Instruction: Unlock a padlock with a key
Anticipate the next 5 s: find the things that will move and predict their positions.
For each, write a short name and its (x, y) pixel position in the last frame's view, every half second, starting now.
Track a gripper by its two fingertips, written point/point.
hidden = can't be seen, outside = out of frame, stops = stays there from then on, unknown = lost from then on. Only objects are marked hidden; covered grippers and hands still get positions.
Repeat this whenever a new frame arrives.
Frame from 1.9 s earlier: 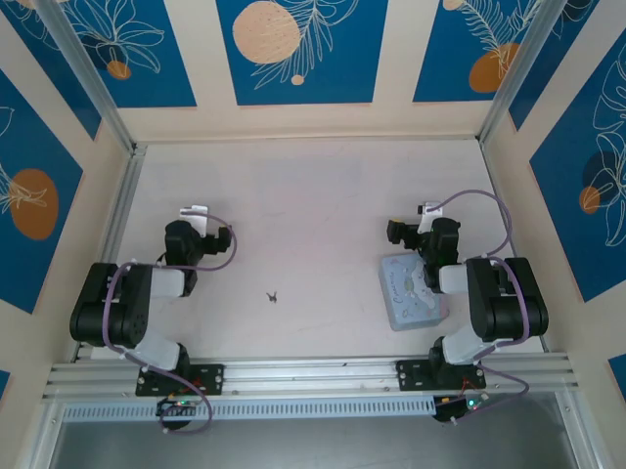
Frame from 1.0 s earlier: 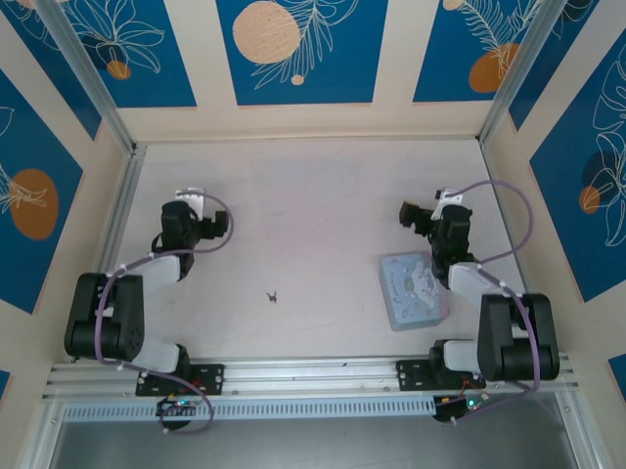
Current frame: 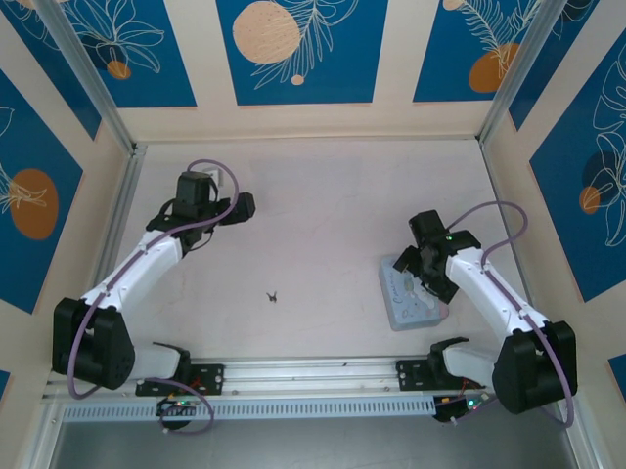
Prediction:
light blue tin box: (413, 291) (402, 288) (402, 288) (386, 283) (361, 270) (335, 246) (333, 247) (323, 251) (315, 252) (321, 242) (323, 238)
small blue padlock: hidden hidden hidden hidden hidden (351, 268) (348, 269) (334, 275) (322, 278) (322, 268) (322, 264)
robot's left gripper: (214, 203)/(247, 198) (224, 205)/(258, 202) (232, 207)/(265, 205) (243, 202)/(277, 202) (244, 202)/(278, 201) (224, 204)/(260, 200) (229, 215)/(263, 209) (260, 246)/(289, 233) (274, 250)/(301, 237) (290, 228)/(316, 215) (291, 227)/(318, 214)
robot's right gripper: (412, 269)/(443, 291) (345, 232)/(373, 255) (417, 241)/(438, 273) (427, 275)/(444, 309) (364, 264)/(383, 296) (309, 207)/(332, 234) (370, 192)/(390, 219) (352, 217)/(372, 241) (332, 231)/(352, 256) (342, 223)/(358, 251) (347, 217)/(359, 247)

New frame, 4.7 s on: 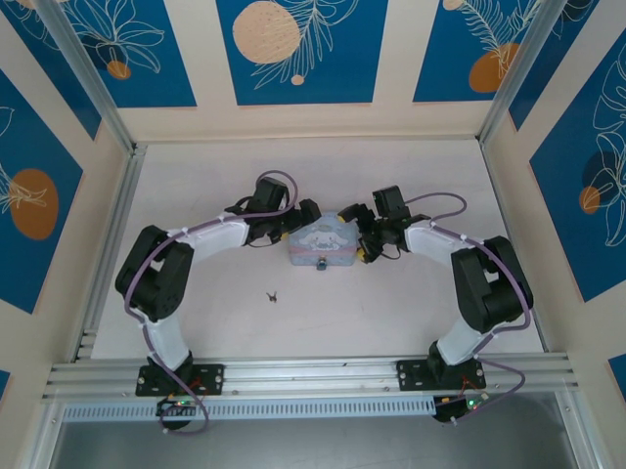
robot's left gripper: (292, 226)/(318, 213) (286, 225)/(312, 212) (236, 213)/(264, 198) (194, 221)/(220, 202) (190, 225)/(215, 204) (189, 225)/(214, 204) (189, 225)/(213, 204) (190, 226)/(215, 205) (191, 226)/(216, 205) (192, 226)/(216, 205) (197, 224)/(220, 203)
robot's right gripper: (345, 219)/(359, 248) (355, 214)/(369, 243) (323, 248)/(339, 253) (266, 277)/(280, 272) (263, 286)/(276, 279) (264, 295)/(277, 287) (265, 301)/(277, 291) (267, 301)/(277, 291) (272, 302)/(281, 293) (276, 296)/(279, 294) (290, 295)/(291, 295)

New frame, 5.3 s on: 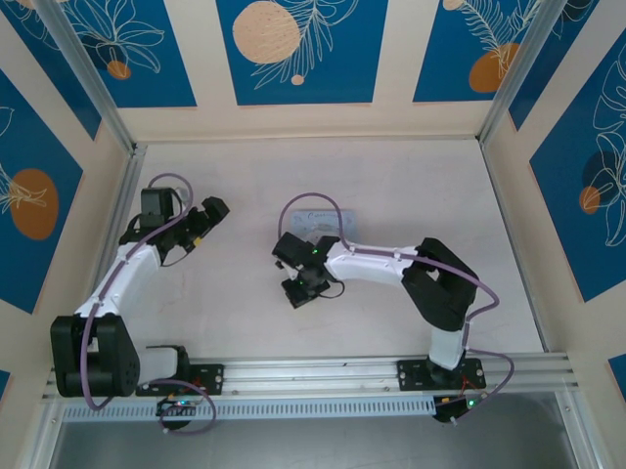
small metal keys on a ring: hidden hidden (314, 258) (319, 234) (310, 252) (306, 256) (307, 254) (306, 252) (302, 247) (300, 229) (296, 217)
robot's left gripper: (202, 228)/(224, 208) (233, 235)/(256, 218) (253, 243)/(274, 224) (264, 223)/(282, 202) (278, 232)/(296, 214) (299, 245)/(313, 232) (309, 246)/(316, 240) (313, 242)/(313, 242) (305, 235)/(305, 235) (302, 215)/(302, 215) (290, 203)/(290, 203)
robot's right gripper: (299, 295)/(300, 295) (313, 291)/(314, 290) (319, 255)/(319, 256) (325, 224)/(326, 224) (315, 250)/(315, 250) (314, 254)/(314, 254) (313, 251)/(313, 251) (313, 252)/(314, 252) (327, 243)/(340, 245) (318, 227)/(330, 236) (314, 209)/(318, 219)

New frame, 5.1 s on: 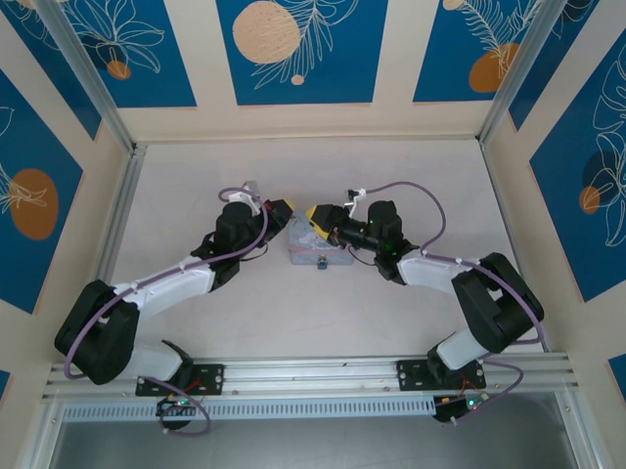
small metal keys on a ring: (294, 215) (293, 212) (291, 212) (311, 218) (328, 229) (327, 232) (327, 232) (327, 233) (327, 232) (327, 230) (324, 218)
robot's left gripper: (290, 201)/(290, 201) (289, 198)/(289, 198) (288, 197)/(288, 197) (268, 195)/(286, 183) (281, 188)/(305, 185) (309, 211)/(319, 209) (320, 217)/(328, 216) (324, 222)/(330, 220) (327, 224)/(330, 223) (329, 223)/(329, 223) (323, 206)/(323, 206)
robot's right gripper: (310, 208)/(314, 217) (296, 205)/(298, 211) (294, 208)/(294, 208) (315, 208)/(315, 209) (332, 221)/(332, 221) (331, 225)/(331, 226) (331, 227)/(331, 227) (331, 227)/(331, 227) (331, 227)/(331, 227) (334, 221)/(341, 230) (361, 204)/(384, 222)

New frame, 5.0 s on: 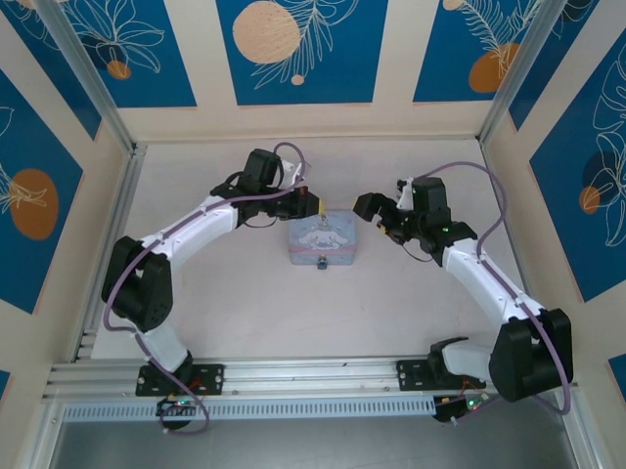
small metal keys on a ring: (324, 218) (323, 208) (322, 203) (319, 203) (316, 201) (314, 198) (312, 197) (310, 196) stops
robot's left gripper: (323, 207)/(323, 207) (322, 197)/(322, 197) (319, 190)/(319, 190) (313, 191)/(313, 191) (311, 189)/(311, 189) (309, 186)/(309, 186) (307, 185)/(307, 185) stops
robot's right gripper: (360, 204)/(383, 222) (393, 211)/(422, 227) (379, 209)/(404, 226) (355, 190)/(362, 204) (328, 185)/(330, 191) (319, 186)/(321, 192) (315, 187)/(316, 191) (314, 186)/(314, 190) stops

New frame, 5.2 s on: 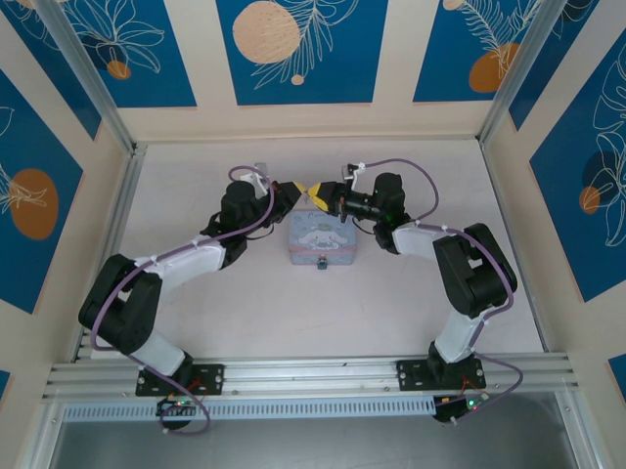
small metal keys on a ring: (306, 194) (305, 194) (304, 193) (304, 193) (311, 204) (330, 227) (344, 240) (346, 249) (344, 259) (338, 258) (337, 245)
robot's left gripper: (302, 184)/(302, 184) (302, 184)/(302, 184) (300, 184)/(300, 184) (300, 185)/(300, 185) (295, 195)/(301, 189) (273, 220)/(293, 213) (297, 270)/(322, 273) (304, 272)/(330, 274) (293, 255)/(321, 256) (274, 244)/(304, 243) (281, 252)/(309, 251)
robot's right gripper: (311, 186)/(311, 188) (310, 186)/(310, 188) (309, 186)/(309, 188) (308, 187)/(308, 187) (313, 196)/(313, 196) (333, 223)/(333, 224) (355, 233)/(355, 233) (360, 244)/(360, 245) (347, 253)/(347, 253) (345, 256)/(345, 257) (341, 237)/(341, 238)

